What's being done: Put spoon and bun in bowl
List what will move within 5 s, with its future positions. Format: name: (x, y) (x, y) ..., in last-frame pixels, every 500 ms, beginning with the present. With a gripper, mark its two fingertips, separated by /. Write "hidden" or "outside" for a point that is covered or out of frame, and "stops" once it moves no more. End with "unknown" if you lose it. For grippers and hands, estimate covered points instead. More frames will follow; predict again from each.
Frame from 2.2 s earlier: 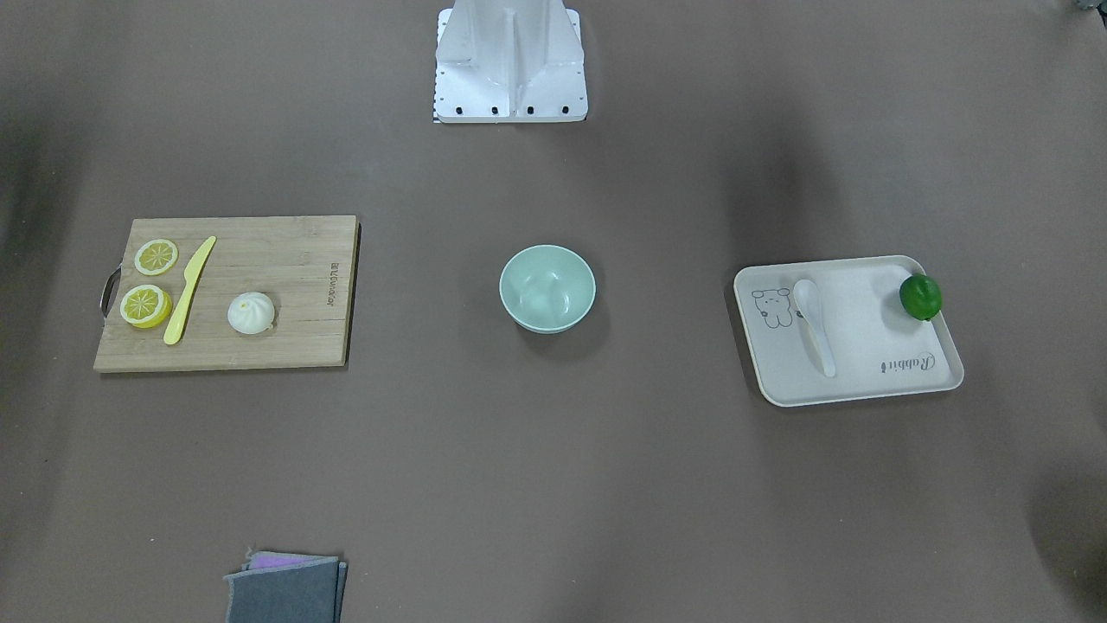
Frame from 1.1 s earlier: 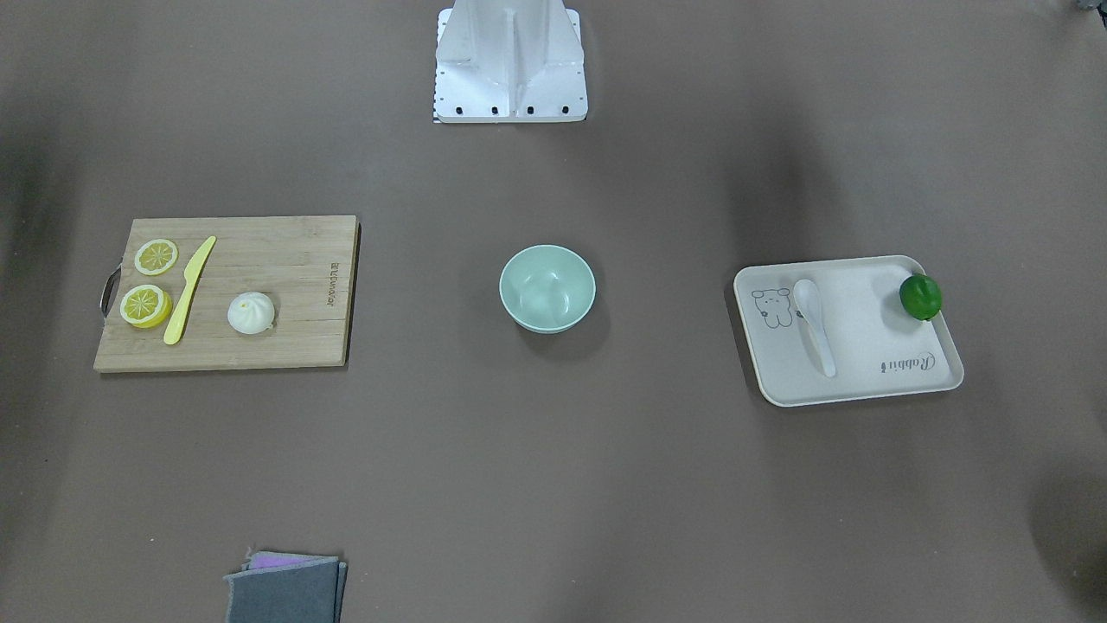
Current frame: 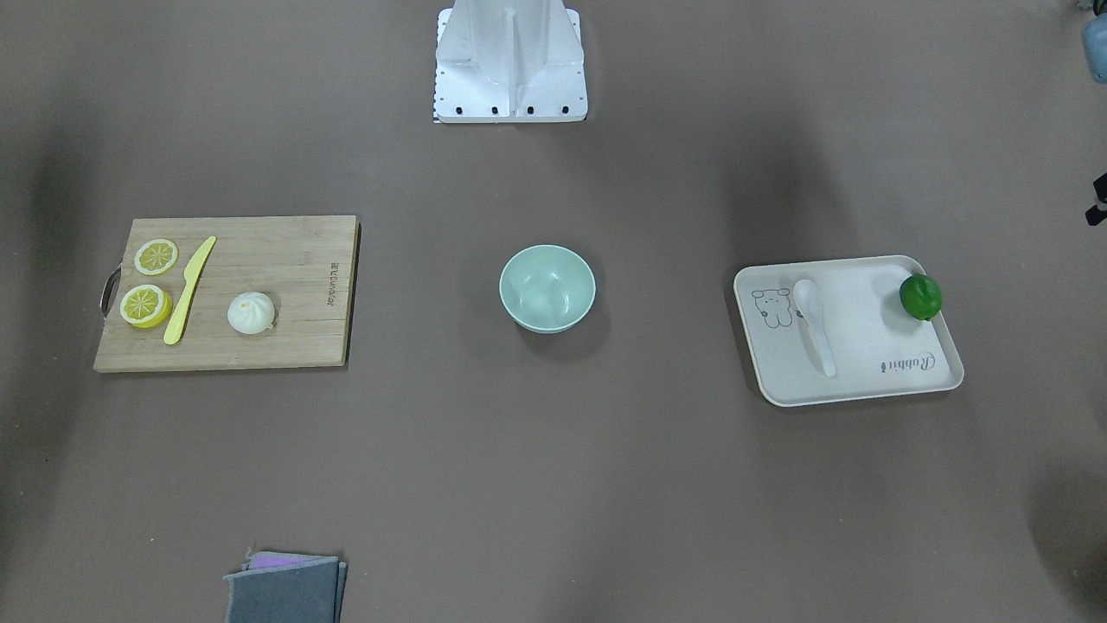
white soup spoon: (815, 324) (815, 324) (815, 324) (815, 324) (815, 324) (815, 324) (815, 324) (815, 324) (815, 324) (774, 321) (709, 315)
robot's left gripper: outside/(1090, 222) outside/(1064, 225) (1029, 275)/(966, 267) (890, 316)/(830, 315) (845, 330)/(795, 333) (842, 340)/(803, 343) (837, 340)/(808, 343) (833, 339)/(808, 341) (828, 339)/(808, 341) (803, 339)/(793, 339) (705, 331)/(694, 331)
robot's right gripper: outside outside (12, 229)/outside (97, 237)/(26, 262) (160, 248)/(88, 269) (178, 248)/(107, 268) (180, 247)/(109, 267) (183, 242)/(112, 263) (184, 241)/(113, 262) (187, 242)/(116, 263) (224, 258)/(152, 274)

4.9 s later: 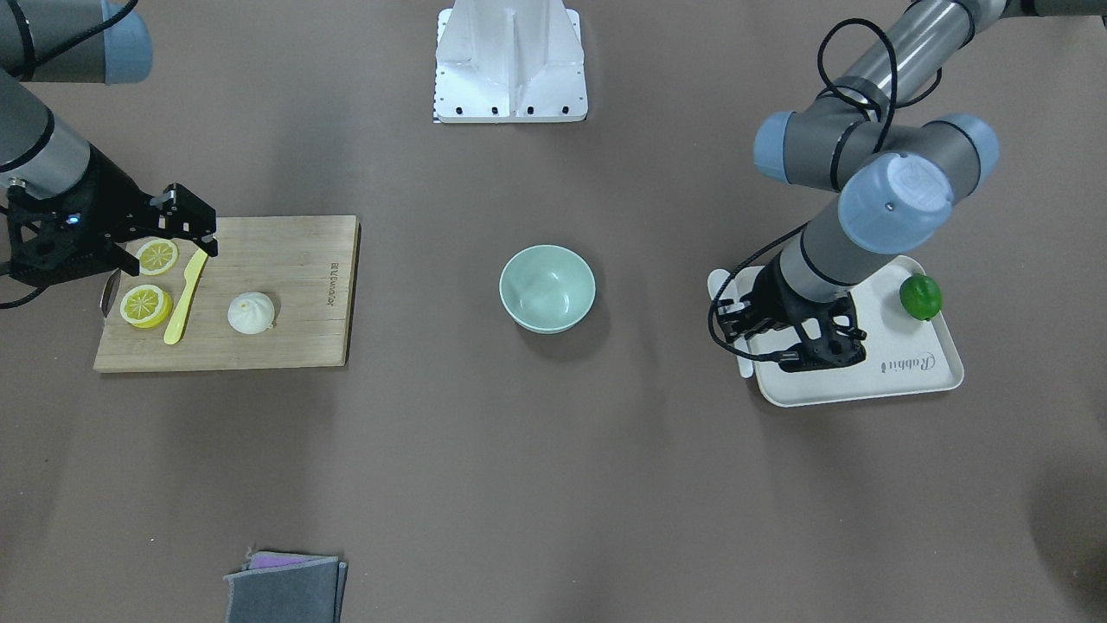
white soup spoon: (730, 318) (656, 308) (582, 297) (561, 297) (556, 300) stops
white steamed bun: (251, 313) (251, 313) (251, 313) (251, 313) (251, 313) (268, 307) (347, 299) (448, 291) (527, 285) stops
robot's left gripper: (741, 336)/(730, 337) (620, 313)/(609, 314) (579, 309)/(568, 310) (570, 310)/(560, 310) (580, 308)/(544, 309) (606, 308)/(545, 311) (752, 304)/(692, 297) (864, 310)/(804, 296) (871, 312)/(811, 298) (916, 317)/(854, 303) (1063, 304)/(996, 286)
robot's right gripper: (212, 252)/(140, 269) (243, 276)/(173, 293) (249, 287)/(183, 302) (258, 298)/(195, 314) (265, 303)/(212, 317) (268, 299)/(250, 304) (373, 279)/(360, 283) (528, 274)/(521, 276) (564, 276)/(522, 281) (406, 293)/(342, 302) (134, 303)/(61, 318)

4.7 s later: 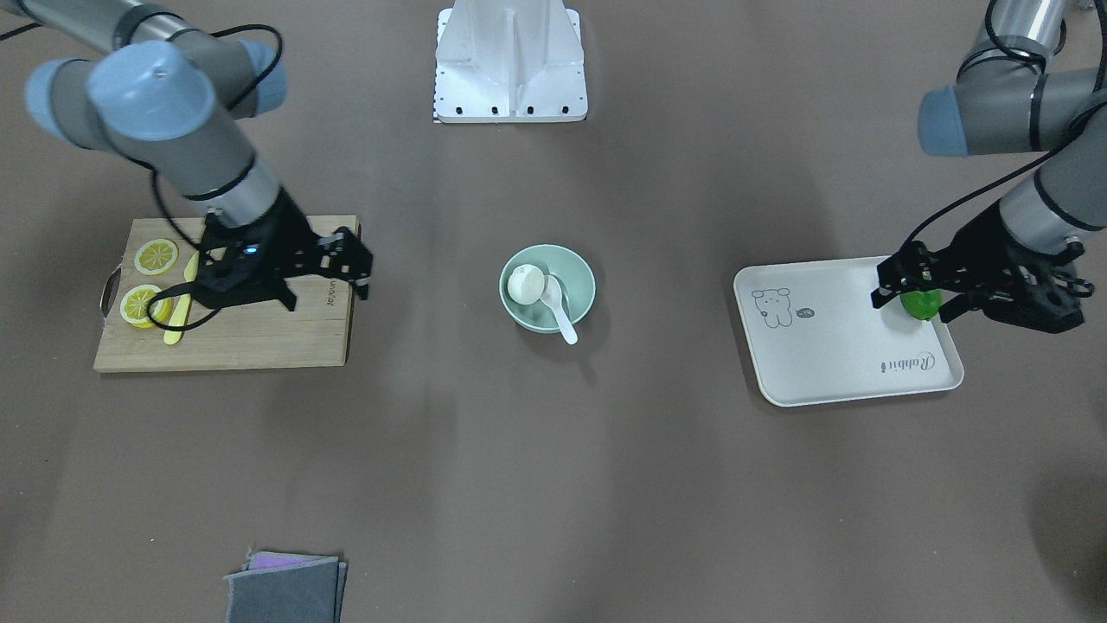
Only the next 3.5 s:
robot's left gripper: (972, 315)/(908, 300) outside/(1067, 268) outside outside outside stops
robot's right gripper: (291, 304)/(223, 315) (21, 288)/outside outside outside outside outside stops

